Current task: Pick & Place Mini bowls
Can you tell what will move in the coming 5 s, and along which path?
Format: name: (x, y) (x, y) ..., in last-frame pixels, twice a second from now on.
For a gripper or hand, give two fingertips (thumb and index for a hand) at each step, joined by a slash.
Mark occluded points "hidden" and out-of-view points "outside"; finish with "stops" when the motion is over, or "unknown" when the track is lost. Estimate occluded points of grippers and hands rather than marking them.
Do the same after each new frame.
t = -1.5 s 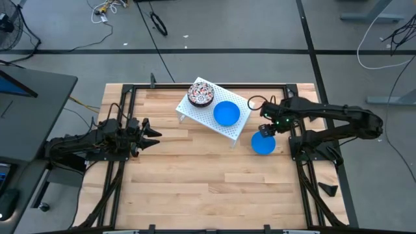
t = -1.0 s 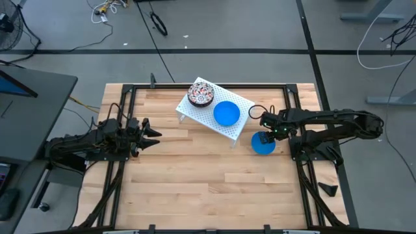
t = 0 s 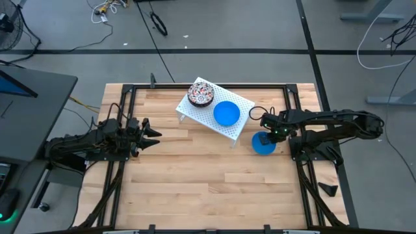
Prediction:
blue mini bowl: (263, 143) (265, 137) (267, 131) (268, 126) (261, 122) (246, 116) (231, 109) (227, 109) (229, 112) (231, 112) (233, 111)
robot's right gripper: (271, 142)/(273, 142) (276, 140)/(276, 140) (281, 130)/(281, 130) (275, 122)/(275, 122) (272, 121)/(272, 121) (255, 113)/(255, 113) (237, 106)/(237, 105) (235, 105)/(235, 105) (239, 109)/(240, 109) (238, 109)/(239, 108) (237, 108)/(242, 106)

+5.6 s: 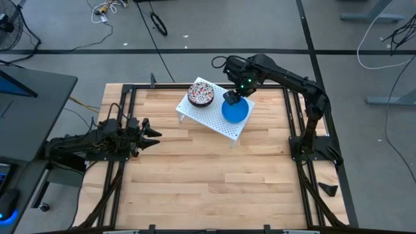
robot's right gripper: (234, 102)/(242, 97) (233, 100)/(242, 96) (231, 106)/(239, 101) (225, 102)/(234, 97) (226, 102)/(232, 96) (231, 93)/(232, 92) (252, 98)/(252, 98) (262, 102)/(262, 102) (266, 104)/(266, 104) (269, 102)/(270, 101) (269, 102)/(270, 101)

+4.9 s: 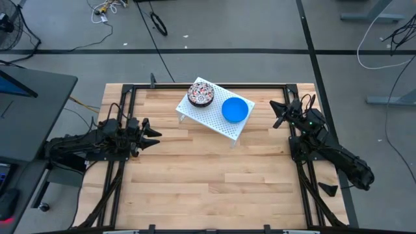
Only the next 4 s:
human hand: outside outside outside outside outside outside (0, 212)/(6, 204) (0, 209)/(4, 200) (0, 206)/(2, 195)

